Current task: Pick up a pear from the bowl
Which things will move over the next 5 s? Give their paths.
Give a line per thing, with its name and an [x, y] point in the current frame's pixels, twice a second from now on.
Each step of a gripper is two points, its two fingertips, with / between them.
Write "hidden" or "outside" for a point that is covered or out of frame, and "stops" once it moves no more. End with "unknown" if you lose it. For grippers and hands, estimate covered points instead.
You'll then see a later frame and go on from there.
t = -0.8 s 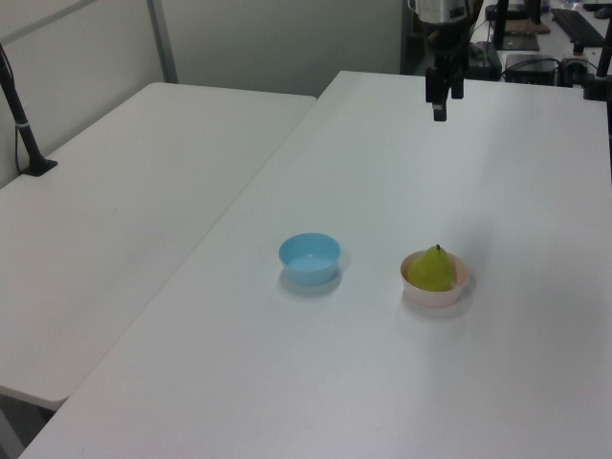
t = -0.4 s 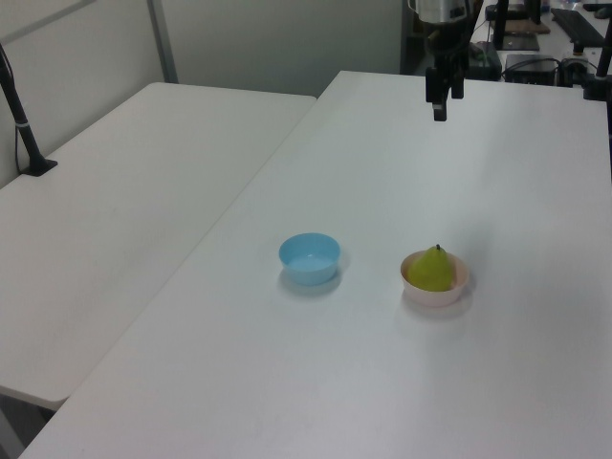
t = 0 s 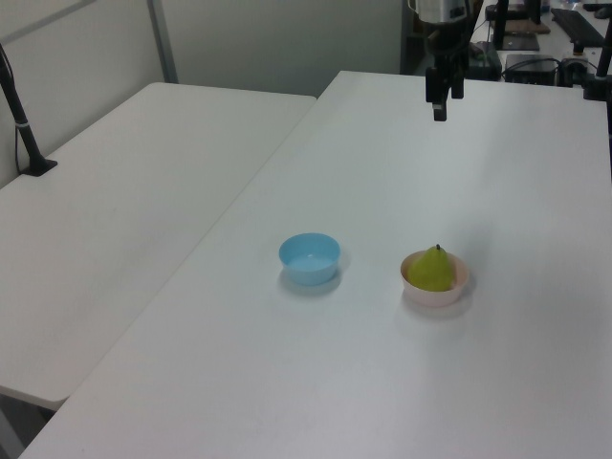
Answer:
green pear: [431, 272] [431, 272] [431, 272] [431, 272] [431, 272] [430, 273] [430, 273] [430, 274] [428, 264] [426, 223] [429, 183]
black robot gripper: [440, 120]/[457, 98] [437, 140]/[449, 116] [439, 200]/[445, 170] [440, 253]/[442, 219] [437, 282]/[438, 248] [439, 288]/[440, 254] [438, 286]/[439, 253] [437, 283]/[438, 255] [435, 274]/[436, 248] [433, 234]/[436, 208] [433, 193]/[439, 168]

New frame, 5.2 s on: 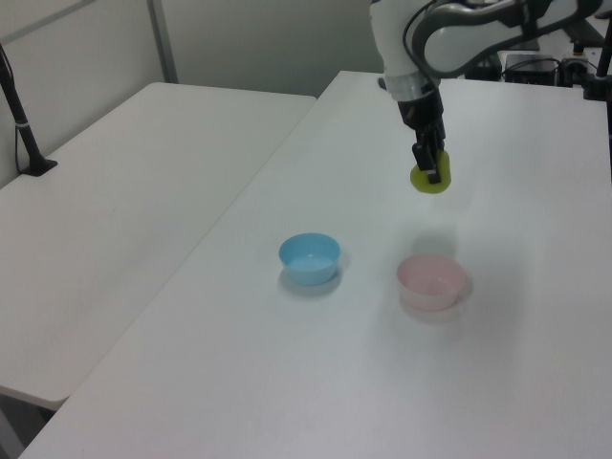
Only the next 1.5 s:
green pear: [431, 173] [422, 209] stops
black robot gripper: [434, 182]/[441, 159] [423, 213]/[429, 190] [414, 194]/[423, 168] [421, 135]/[432, 111]

